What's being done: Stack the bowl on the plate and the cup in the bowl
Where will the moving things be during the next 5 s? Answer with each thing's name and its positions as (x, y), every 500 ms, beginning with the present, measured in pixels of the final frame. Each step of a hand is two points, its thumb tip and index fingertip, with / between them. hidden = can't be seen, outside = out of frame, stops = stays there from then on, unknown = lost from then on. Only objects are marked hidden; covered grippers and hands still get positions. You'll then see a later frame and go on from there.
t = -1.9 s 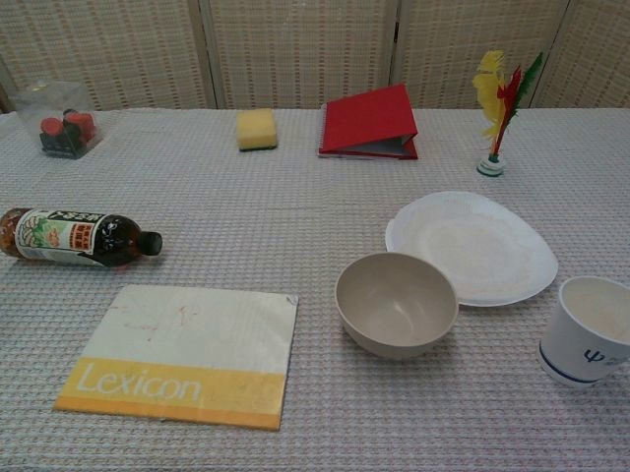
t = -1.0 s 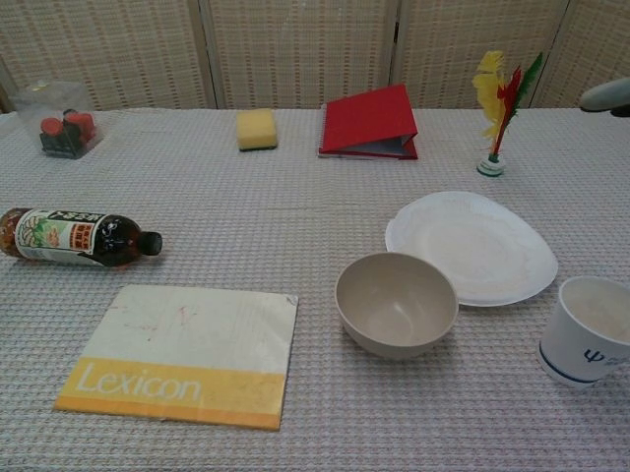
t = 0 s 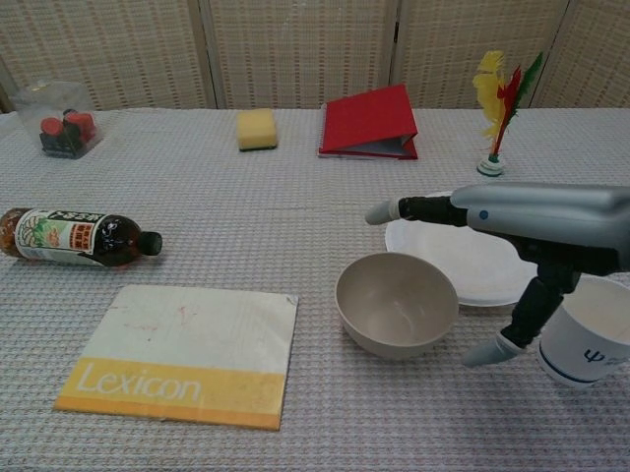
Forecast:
beige bowl: (397, 305) (397, 305) (397, 305) (397, 305) (395, 301) (409, 264) (466, 216) (500, 217) (483, 229) stops
five-fingered robot hand: (465, 360)/(367, 218) (442, 364)/(359, 231) (433, 364)/(359, 240) (419, 365)/(351, 244) (404, 354)/(343, 236) (411, 313)/(358, 196) (466, 257)/(418, 154) (499, 251)/(456, 158) (486, 262)/(443, 169) (552, 221)/(489, 117) (628, 248)/(525, 127)

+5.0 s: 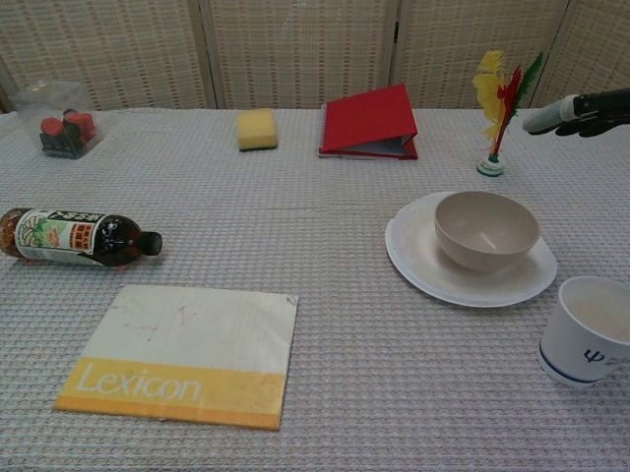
white paper cup with blue logo: (589, 330) (589, 330) (589, 330) (589, 330) (586, 319) (565, 212) (530, 192) (508, 193) (493, 202) (493, 214) (492, 219)
five-fingered robot hand: (628, 248)/(525, 127) (628, 329)/(562, 204) (628, 355)/(552, 245) (628, 351)/(548, 275) (628, 338)/(556, 279) (600, 227)/(544, 172) (553, 205)/(514, 155) (522, 205)/(490, 160) (506, 211)/(478, 170) (504, 223)/(476, 183) (514, 227)/(465, 154)

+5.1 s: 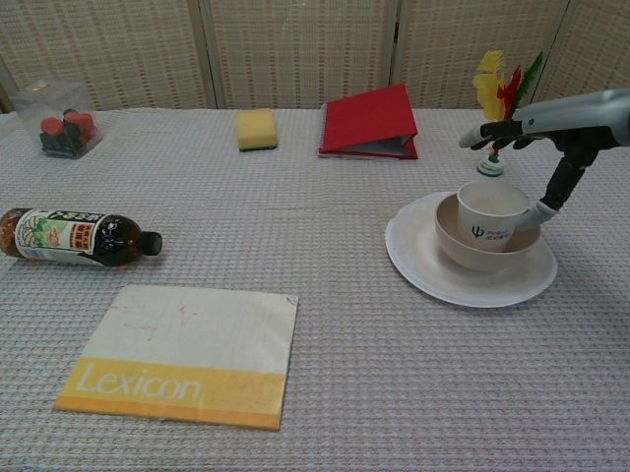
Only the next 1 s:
five-fingered robot hand: (516, 226)/(461, 143) (596, 175)/(523, 59) outside

